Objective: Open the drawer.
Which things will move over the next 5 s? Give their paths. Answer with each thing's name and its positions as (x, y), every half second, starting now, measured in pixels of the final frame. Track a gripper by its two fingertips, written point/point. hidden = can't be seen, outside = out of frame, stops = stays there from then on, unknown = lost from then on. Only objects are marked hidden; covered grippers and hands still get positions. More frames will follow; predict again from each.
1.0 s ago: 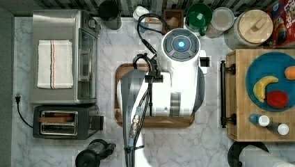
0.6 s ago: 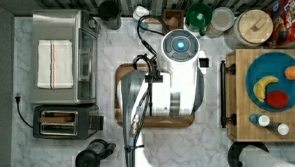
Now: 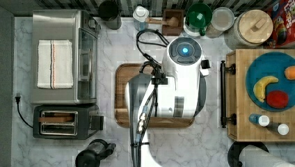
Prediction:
wooden drawer with black handle: (254, 95) (254, 95) (254, 95) (254, 95) (254, 95) (254, 95) (254, 95) (254, 95) (254, 95) (251, 95) (237, 95)
gripper: (182, 90)/(163, 77) (196, 93)/(174, 89) (213, 95)/(192, 93) (229, 92)/(207, 92) (236, 88)/(214, 87) (237, 89)/(216, 88) (231, 94)/(211, 93) (228, 93)/(209, 93) (228, 94)/(210, 92) (228, 94)/(209, 91) (219, 92)/(201, 87)

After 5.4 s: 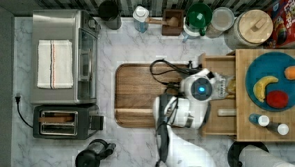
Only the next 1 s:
wooden drawer with black handle: (226, 95) (213, 95) (210, 95)
gripper: (194, 88)/(176, 85) (179, 86)/(160, 86) (178, 87)/(160, 86)

